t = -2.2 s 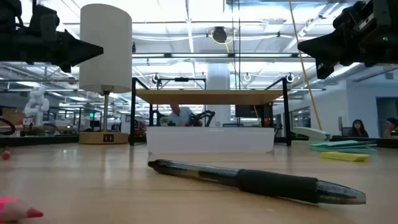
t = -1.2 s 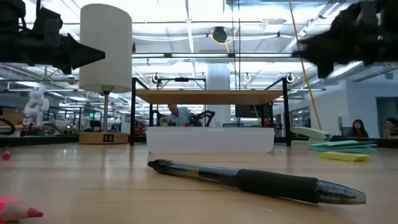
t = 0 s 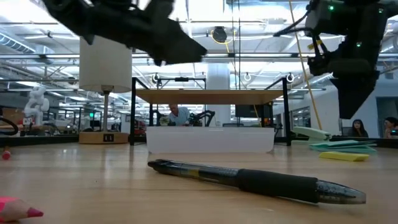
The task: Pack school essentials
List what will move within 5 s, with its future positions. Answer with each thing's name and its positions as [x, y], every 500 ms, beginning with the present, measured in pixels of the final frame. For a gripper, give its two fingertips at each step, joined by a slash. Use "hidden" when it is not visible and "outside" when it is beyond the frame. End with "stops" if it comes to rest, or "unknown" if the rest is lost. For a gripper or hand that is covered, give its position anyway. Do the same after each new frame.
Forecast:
teal sticky note pad: [343, 147] [343, 147] [340, 148] [337, 148] [333, 148] [325, 143] [302, 125] [269, 81] [255, 59] [246, 43] [242, 33]
robot's left gripper: [205, 59]/[210, 53] [228, 80]/[233, 78] [227, 80]/[231, 79] [238, 91]/[242, 92] [237, 95]/[241, 97] [235, 97]/[240, 99] [238, 92]/[243, 93] [246, 67]/[254, 63] [244, 65]/[250, 62] [237, 30]/[243, 25] [231, 7]/[234, 4]
robot's right gripper: [343, 115]/[347, 115] [341, 136]/[351, 135] [345, 149]/[356, 151] [340, 140]/[347, 146] [348, 155]/[351, 156] [338, 149]/[339, 149] [308, 109]/[307, 109] [280, 67]/[279, 67] [269, 52]/[269, 52] [263, 39]/[263, 40] [256, 25]/[255, 25]

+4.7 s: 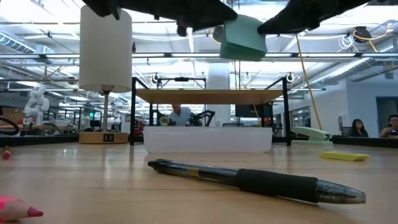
teal sticky note pad: [244, 39] [240, 29] [230, 30] [227, 31] [222, 24] [221, 14] [225, 5] [224, 3] [222, 3] [217, 20] [194, 64]
robot's left gripper: [232, 17]/[237, 13] [232, 6]/[233, 4] [232, 3]/[233, 2] [233, 6]/[233, 5] outside outside outside outside [214, 9]/outside [214, 13]/[215, 12] [189, 61]/[189, 61]
robot's right gripper: [259, 31]/[259, 32] [255, 20]/[255, 21] [251, 22]/[251, 23] [246, 30]/[246, 30] [247, 8]/[248, 12] [251, 11]/[248, 25] outside/[240, 6] [229, 6]/[228, 10] [228, 8]/[228, 9] [228, 12]/[227, 19] [237, 48]/[239, 56]

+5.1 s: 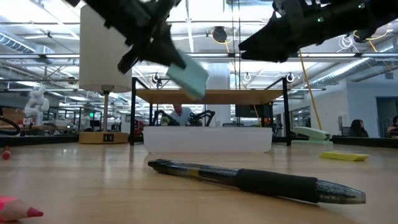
teal sticky note pad: [188, 75] [171, 106] [175, 105] [177, 123] [178, 127] [178, 127] [178, 127] [178, 127] [178, 125] [180, 118] [182, 115]
robot's left gripper: [184, 71]/[185, 70] [168, 100]/[170, 98] [173, 99]/[174, 98] [172, 102]/[175, 98] [169, 105]/[176, 98] [179, 85]/[188, 75] [175, 97]/[193, 82] [176, 113]/[190, 104] [176, 116]/[182, 112] [182, 108]/[184, 107] [177, 100]/[179, 98]
robot's right gripper: [240, 48]/[243, 56] [243, 52]/[245, 60] [244, 52]/[246, 61] [244, 52]/[246, 61] [244, 53]/[246, 62] [244, 54]/[246, 62] [244, 54]/[247, 63] [245, 55]/[247, 64] [245, 56]/[247, 65] [245, 57]/[248, 66] [246, 60]/[249, 68]

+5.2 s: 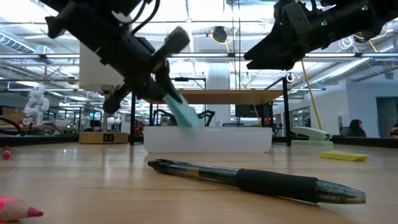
teal sticky note pad: [183, 116] [180, 124] [181, 128] [181, 128] [181, 128] [183, 128] [184, 128] [190, 123] [194, 116] [182, 124] [179, 129]
robot's left gripper: [182, 103]/[183, 102] [175, 112]/[187, 103] [168, 89]/[178, 82] [182, 62]/[177, 66] [195, 86]/[181, 96] [192, 98]/[177, 106] [195, 100]/[180, 108] [187, 116]/[177, 121] [193, 104]/[190, 107] [180, 110]/[175, 114] [178, 113]/[165, 125]
robot's right gripper: [245, 58]/[248, 66] [245, 58]/[248, 66] [247, 61]/[249, 70] [246, 60]/[249, 69] [250, 69]/[252, 75] [252, 73]/[254, 78] stops

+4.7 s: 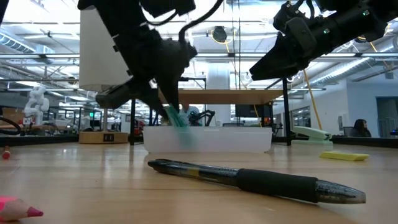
teal sticky note pad: [181, 128] [178, 129] [174, 136] [169, 142] [167, 146] stops
orange pencil with eraser: [6, 152] [6, 152] [6, 152] [6, 152] [6, 152] [6, 152] [6, 152] hidden hidden hidden [21, 144]
robot's left gripper: [178, 114]/[169, 121] [176, 113]/[162, 126] [167, 115]/[151, 130] [164, 106]/[152, 114] [153, 105]/[144, 114] [139, 51]/[143, 50] [83, 101]/[89, 97] [44, 105]/[25, 97] [21, 147]/outside outside [61, 142]/[57, 144]
robot's right gripper: [251, 72]/[253, 78] [251, 72]/[253, 78] [251, 72]/[253, 78] [251, 72]/[253, 78] [251, 72]/[254, 78] [249, 69]/[253, 75] [234, 50]/[237, 64] [228, 63]/[230, 78] [231, 62]/[231, 77] stops

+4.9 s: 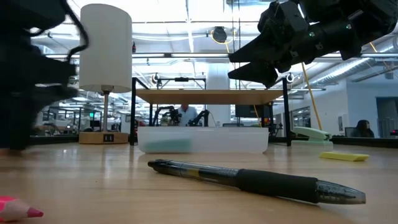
orange pencil with eraser: [5, 152] [84, 114] [121, 116] [158, 117] [195, 118] hidden hidden hidden hidden hidden hidden
black gel pen: [256, 182] [256, 182] [256, 182] [256, 182] [256, 182] [256, 182] [256, 182] [256, 182] [257, 182] [263, 176] [239, 112]
robot's left gripper: [32, 154]/[27, 155] [127, 105]/[125, 105] [182, 78]/[183, 78] [219, 97]/[220, 97] [228, 106]/[228, 106] [221, 109]/[223, 111] [203, 78]/[201, 77] [225, 107]/[207, 107] [217, 167]/[194, 189] [207, 182]/[203, 187] [223, 110]/[223, 112]
robot's right gripper: [231, 61]/[230, 76] [231, 59]/[230, 74] [247, 64]/[250, 73] [261, 67]/[265, 76] [260, 64]/[264, 74] [260, 65]/[264, 74] [261, 66]/[265, 75] [265, 73]/[269, 83] [296, 89]/[297, 104] [310, 76]/[308, 95] [309, 67]/[305, 87]

